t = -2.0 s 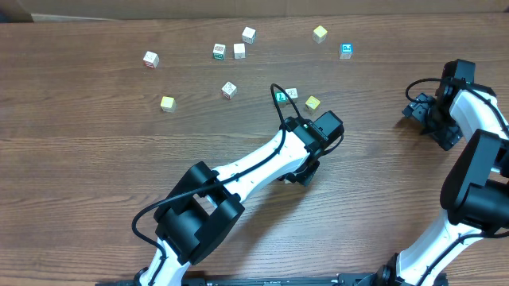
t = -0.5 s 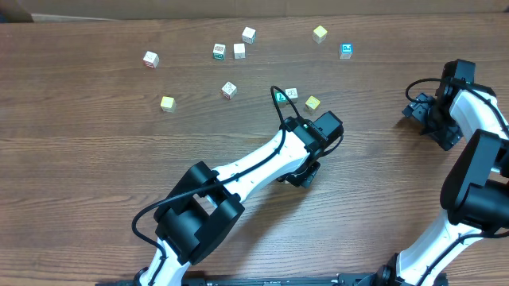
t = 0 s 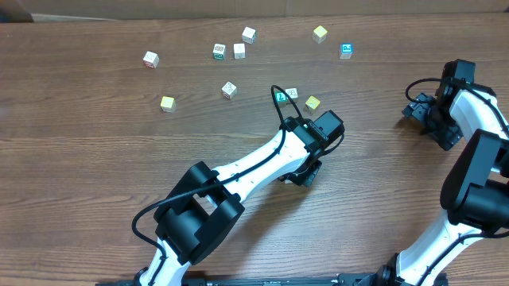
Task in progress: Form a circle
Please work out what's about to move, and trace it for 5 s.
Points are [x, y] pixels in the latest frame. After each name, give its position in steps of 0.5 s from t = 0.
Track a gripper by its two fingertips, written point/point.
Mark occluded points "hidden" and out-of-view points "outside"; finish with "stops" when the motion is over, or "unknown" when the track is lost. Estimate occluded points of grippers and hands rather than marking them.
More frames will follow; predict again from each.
robot's left gripper: [288, 170]/[295, 174] [287, 168]/[295, 172] [294, 163]/[295, 163] [284, 181]/[284, 181] [285, 186]/[285, 186] [290, 182]/[290, 182] [291, 177]/[291, 177] [282, 185]/[282, 185] [277, 172]/[278, 172] [282, 170]/[282, 170] [275, 176]/[275, 176]

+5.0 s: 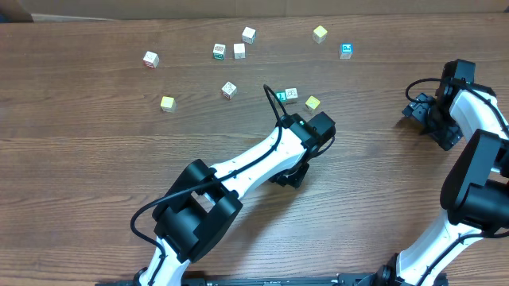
robot's left gripper: [275, 176]/[275, 176] [302, 154]/[302, 154] [307, 167]/[307, 167] [307, 164]/[308, 164] [308, 164]/[308, 164] [311, 167]/[311, 167] [309, 169]/[309, 169] [306, 169]/[306, 169] [300, 169]/[300, 169] [304, 165]/[304, 165] [300, 142]/[300, 142]

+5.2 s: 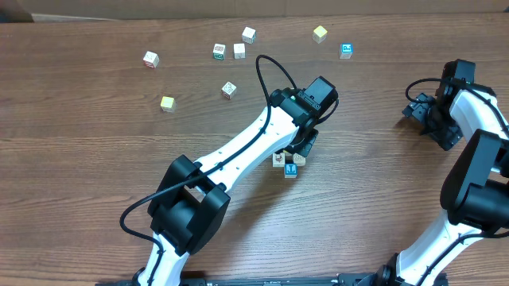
robot's left gripper: [290, 141]/[290, 141] [285, 134]/[285, 134] [254, 115]/[255, 115] [229, 108]/[238, 107] [209, 107]/[246, 107] [187, 111]/[224, 105] [189, 111]/[226, 105] [186, 105]/[222, 99] [170, 86]/[206, 80] [139, 64]/[179, 55] [148, 108]/[184, 100]

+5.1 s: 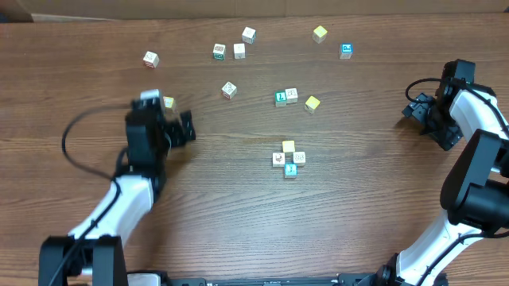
robot's left gripper: [146, 123]/[182, 114] [140, 174]/[175, 164] [139, 184]/[174, 173] [139, 187]/[174, 177] [133, 185]/[170, 175] [122, 173]/[163, 165] stops
robot's right gripper: [412, 122]/[442, 144] [412, 122]/[442, 144] [412, 122]/[442, 144] [412, 122]/[442, 144] [412, 122]/[442, 144] [412, 122]/[442, 144] [412, 122]/[442, 144] [412, 122]/[442, 144] [412, 122]/[442, 144] [412, 120]/[442, 142] [403, 83]/[439, 105]

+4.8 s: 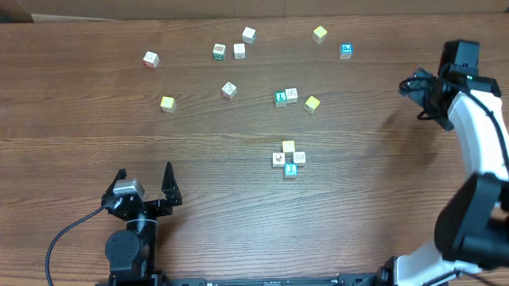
robot's right gripper: [411, 95]/[444, 117] [389, 79]/[426, 98] [356, 104]/[391, 113] [340, 153]/[373, 155] [337, 176]/[369, 174] [338, 175]/[372, 171] [339, 182]/[373, 177] [338, 174]/[375, 163] [342, 171]/[381, 158] stops

